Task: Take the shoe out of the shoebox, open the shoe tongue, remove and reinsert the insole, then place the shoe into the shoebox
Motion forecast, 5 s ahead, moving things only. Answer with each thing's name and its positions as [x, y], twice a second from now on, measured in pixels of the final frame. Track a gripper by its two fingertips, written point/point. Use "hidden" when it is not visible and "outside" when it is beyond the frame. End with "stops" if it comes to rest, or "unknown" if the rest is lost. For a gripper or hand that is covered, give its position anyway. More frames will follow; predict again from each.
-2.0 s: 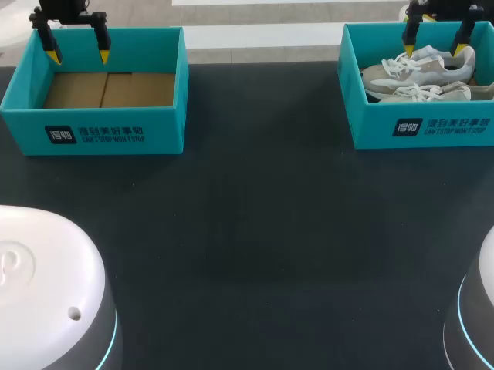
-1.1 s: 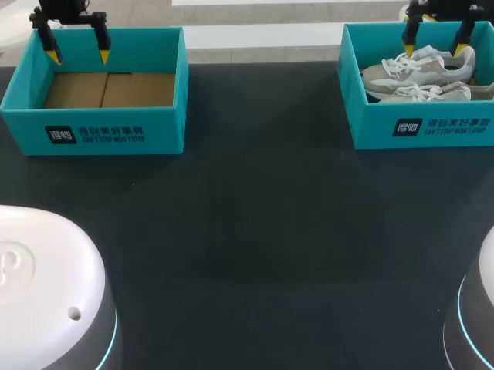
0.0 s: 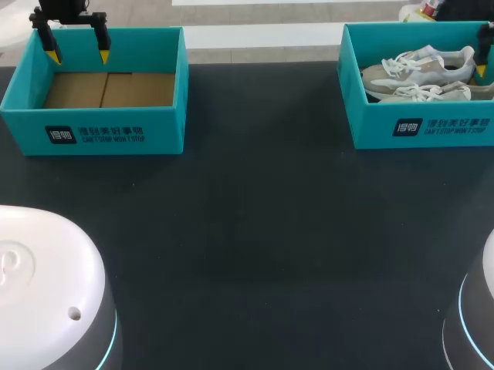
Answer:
white sneaker: [435, 103] [435, 103] [435, 103] [435, 103] [437, 99] [444, 81] [440, 61] [421, 59] [403, 56] [349, 93] [315, 127]
robot's right gripper: [481, 77]/outside [485, 83]/outside [486, 91]/outside [488, 101]/outside [492, 99]/outside outside outside outside [480, 32]/[484, 31] [420, 80]/[424, 80] [386, 116]/[390, 116]

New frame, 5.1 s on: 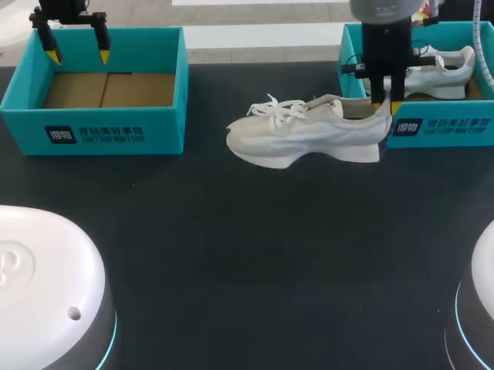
white sneaker: [310, 133] [298, 144] [272, 175] [257, 205] [249, 230] [249, 232] stops
robot's right gripper: [385, 116]/[389, 116] [384, 116]/[388, 116] [343, 167]/[347, 167] [328, 194]/[332, 194] [318, 217]/[322, 217] [314, 224]/[324, 223] [286, 214]/[327, 204] [282, 222]/[316, 196] [281, 223]/[305, 190] [295, 226]/[312, 188] [294, 226]/[312, 191]

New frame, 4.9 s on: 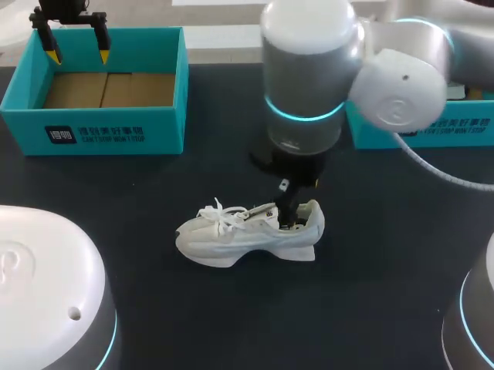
robot's right gripper: [290, 227]/[308, 191] [330, 221]/[340, 186] [349, 233]/[349, 196] [353, 237]/[351, 202] [353, 238]/[351, 203] [351, 243]/[348, 205] [355, 250]/[350, 214] [352, 244]/[346, 209] [342, 243]/[340, 208] [326, 248]/[326, 213] [308, 251]/[309, 216]

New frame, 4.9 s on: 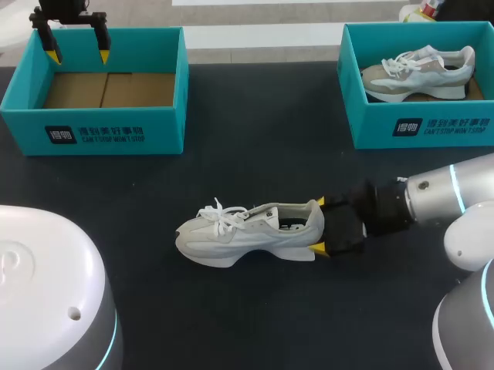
robot's left gripper: [63, 64]/[103, 63] [63, 64]/[103, 63] [63, 64]/[103, 63] [63, 64]/[103, 63] [80, 65]/[122, 58] [130, 104]/[174, 102] [175, 147]/[221, 146] [214, 179]/[258, 179] [240, 196]/[284, 199] [240, 206]/[282, 211] [236, 215]/[276, 221]
robot's right gripper: [312, 250]/[312, 216] [296, 254]/[295, 220] stops

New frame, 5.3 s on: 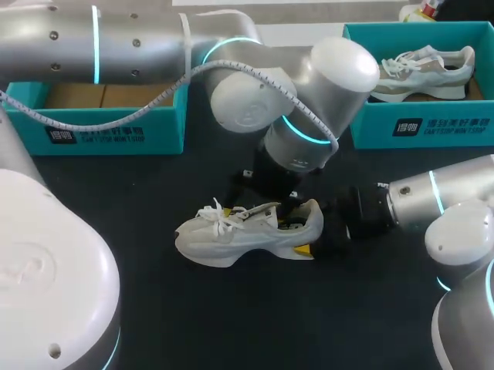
robot's left gripper: [229, 216]/[268, 224] [238, 213]/[252, 217] [223, 204]/[224, 204] [195, 207]/[197, 207] [178, 219]/[183, 221] [162, 221]/[182, 228] [162, 201]/[204, 215] [173, 171]/[212, 190] [196, 143]/[226, 170] [234, 146]/[243, 174] [250, 170]/[249, 173]

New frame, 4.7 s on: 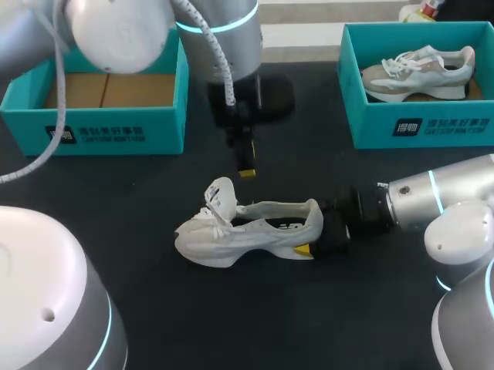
robot's left gripper: [248, 158]/[249, 177] [247, 169]/[247, 170] [257, 176]/[256, 176] [269, 203]/[269, 204] [278, 208]/[278, 209] [274, 217]/[274, 218] [267, 236]/[267, 236] [269, 237]/[269, 237] [266, 239]/[266, 240] [269, 238]/[268, 245] [270, 235]/[268, 250]

